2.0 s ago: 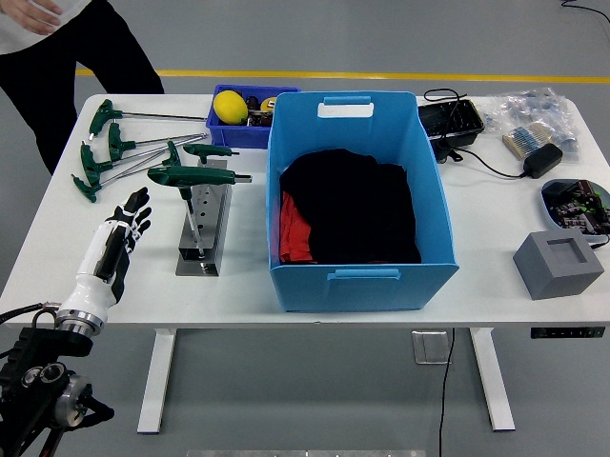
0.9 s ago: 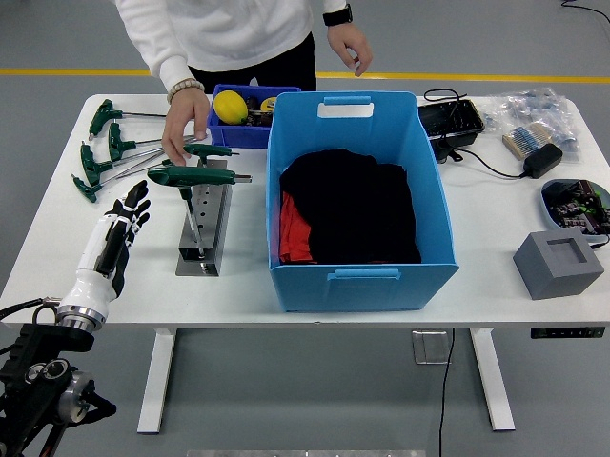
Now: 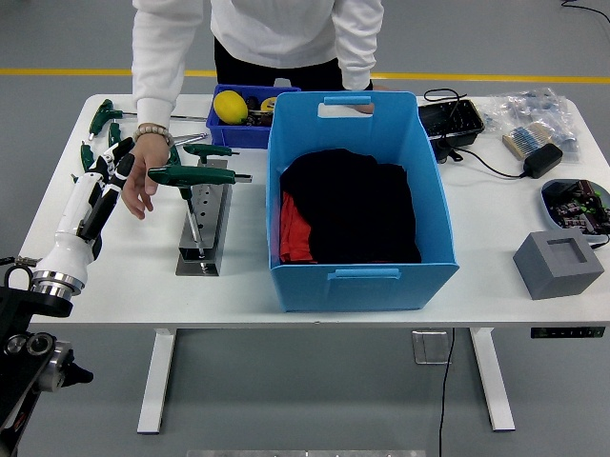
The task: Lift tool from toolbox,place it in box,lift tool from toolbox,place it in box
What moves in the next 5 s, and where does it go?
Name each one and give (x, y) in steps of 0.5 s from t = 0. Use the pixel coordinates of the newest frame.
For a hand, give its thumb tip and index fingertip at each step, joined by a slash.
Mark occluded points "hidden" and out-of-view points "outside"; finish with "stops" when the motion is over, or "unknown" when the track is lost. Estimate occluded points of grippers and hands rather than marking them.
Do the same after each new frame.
white and black robot hand: (130, 157)/(131, 141) (146, 151)/(121, 112) (183, 167)/(149, 105) (233, 199)/(202, 108) (250, 205)/(232, 117) (252, 207)/(246, 138) (247, 211)/(239, 155) (237, 212)/(226, 163) (232, 212)/(217, 164) (230, 206)/(211, 163) (231, 197)/(209, 163)
human hand on the left: (151, 192)/(151, 209) (193, 227)/(197, 245) (202, 231)/(200, 245) stops

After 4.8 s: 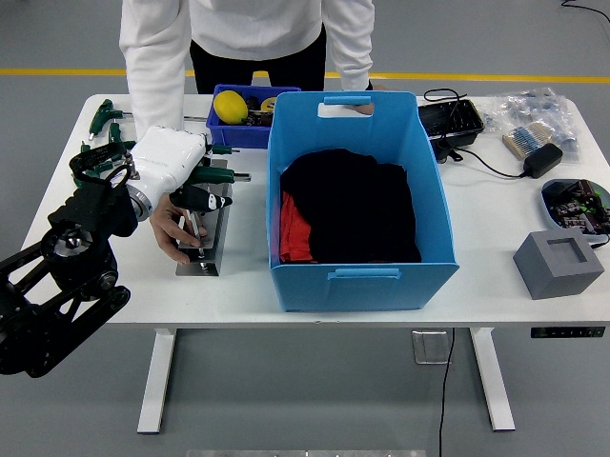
large green T-handle hex key: (193, 197) (194, 195) (195, 194) (196, 196) (196, 193) (197, 192) (195, 187) (195, 183) (195, 174) (199, 162) (205, 145)
white and black robot hand: (231, 201)/(210, 163) (232, 191)/(208, 162) (235, 185)/(209, 162) (239, 189)/(214, 163) (244, 185)/(219, 158) (246, 185)/(222, 157) (245, 178)/(222, 150) (245, 175)/(222, 147) (247, 167)/(224, 135) (252, 155)/(228, 121) (257, 139)/(232, 102)
human hand on the left: (205, 233)/(200, 245) (205, 233)/(200, 245) (205, 233)/(200, 245) (206, 234)/(200, 246) (205, 233)/(199, 248) (205, 232)/(194, 253) (205, 233)/(193, 255) (180, 189)/(175, 211) (187, 106)/(179, 121) (203, 77)/(186, 84) outside

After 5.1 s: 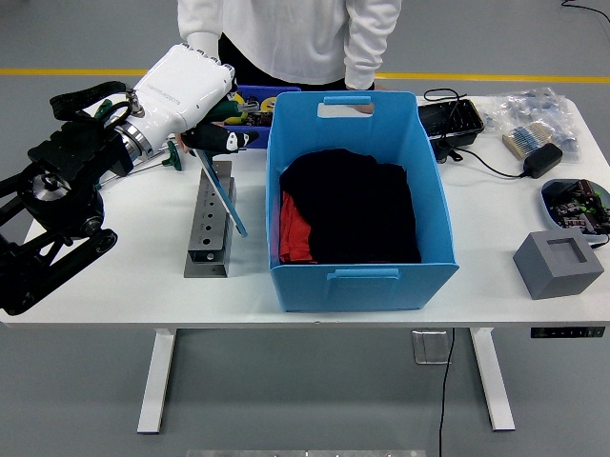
large green T-handle hex key: (206, 142) (205, 128) (208, 97) (265, 97) (344, 134) (375, 171) (378, 177) (386, 181) (316, 242) stops
white and black robot hand: (257, 135)/(233, 98) (261, 123)/(237, 84) (270, 93)/(250, 47) (333, 93)/(317, 41) (412, 132)/(404, 78) (439, 177)/(441, 126) (443, 184)/(446, 136) (449, 175)/(453, 125) (454, 170)/(469, 115) (429, 147)/(445, 93) (348, 113)/(343, 73)
human hand on the left: outside (235, 165)/(202, 183) (235, 165)/(202, 183) (230, 165)/(201, 176) (225, 186)/(209, 183) (224, 185)/(205, 187) (216, 186)/(203, 188) (213, 187)/(202, 189) (213, 187)/(202, 189) (213, 186)/(204, 188) (220, 184)/(213, 188)
human hand on the right: (347, 103)/(368, 111) (347, 103)/(368, 111) (347, 103)/(368, 111) (347, 103)/(368, 111) outside outside outside outside outside (331, 87)/(360, 106) (330, 101)/(360, 119)

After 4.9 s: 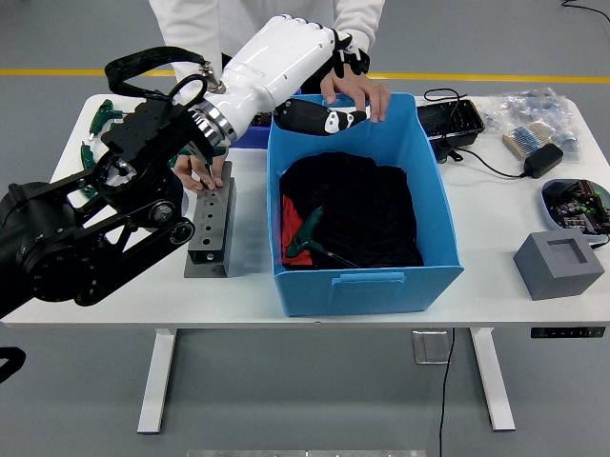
white and black robot hand: (367, 114)/(366, 69) (271, 109)/(251, 92) (227, 129)/(226, 124) (188, 156)/(210, 161) (192, 194)/(226, 207) (178, 179)/(218, 191) (174, 175)/(213, 189) (174, 166)/(213, 178) (172, 159)/(212, 170) (169, 154)/(212, 162) (167, 154)/(208, 165)

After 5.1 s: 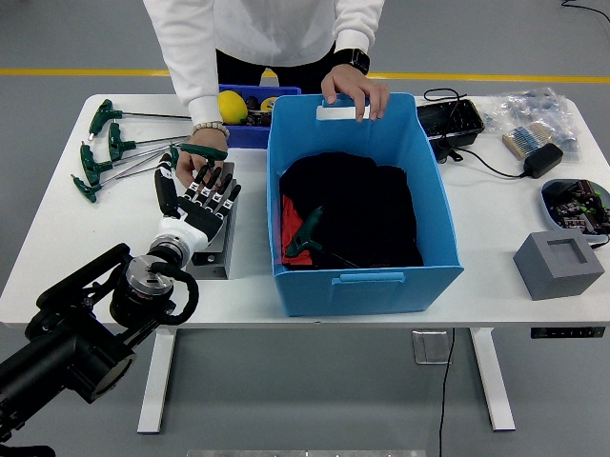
small green T-handle hex key: (206, 163) (207, 162) (209, 160) (210, 159) (211, 160) (213, 159) (218, 160) (221, 159) (218, 157) (216, 156) (220, 153)
white and black robot hand: (167, 154)/(207, 166) (164, 152)/(204, 163) (164, 152)/(203, 164) (163, 148)/(201, 162) (165, 146)/(200, 163) (169, 139)/(203, 157) (176, 136)/(208, 156) (179, 135)/(211, 156) (177, 137)/(209, 158) (178, 134)/(208, 157) (184, 128)/(213, 153)
human hand on the left: (218, 176)/(206, 187) (219, 175)/(196, 184) (211, 151)/(190, 171) (219, 132)/(206, 139) (227, 129)/(218, 131) (240, 129)/(232, 133) (244, 119)/(236, 130) (204, 76)/(198, 86) (144, 60)/(138, 66) (158, 37)/(153, 42) outside
human hand on the right: (330, 102)/(359, 120) (330, 102)/(359, 120) (330, 102)/(359, 120) (330, 102)/(359, 120) (330, 102)/(359, 120) (330, 102)/(359, 120) (328, 100)/(359, 120) (331, 56)/(360, 74) (330, 7)/(336, 11) (346, 17)/(349, 30) outside

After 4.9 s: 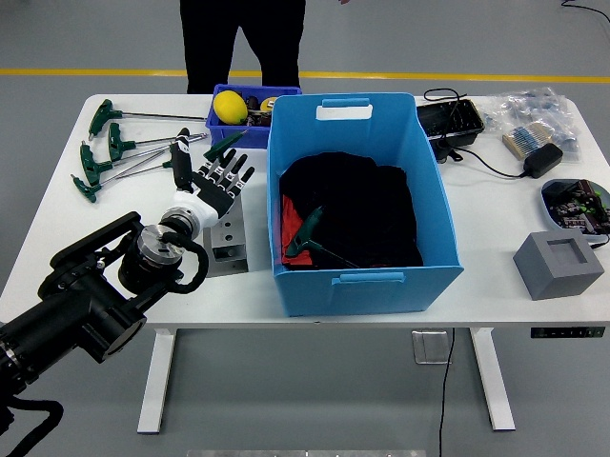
small green T-handle hex key: (221, 154) (217, 146) (217, 141) (223, 125) (228, 108) (246, 92) (314, 111) (362, 152) (378, 161) (381, 176) (390, 219)
white and black robot hand: (185, 129)/(213, 154) (178, 122)/(209, 149) (176, 117)/(208, 144) (177, 99)/(215, 117) (179, 79)/(222, 90) (195, 59)/(242, 69) (268, 74)/(314, 90) (331, 110)/(367, 138) (371, 112)/(384, 150) (389, 102)/(373, 135) (410, 100)/(380, 111)
human hand on the right: outside (309, 4)/(312, 10) (313, 1)/(315, 6) (315, 3)/(318, 9) (316, 7)/(319, 14) (304, 14)/(310, 24) (230, 6)/(236, 15) (157, 2)/(160, 8) outside outside outside

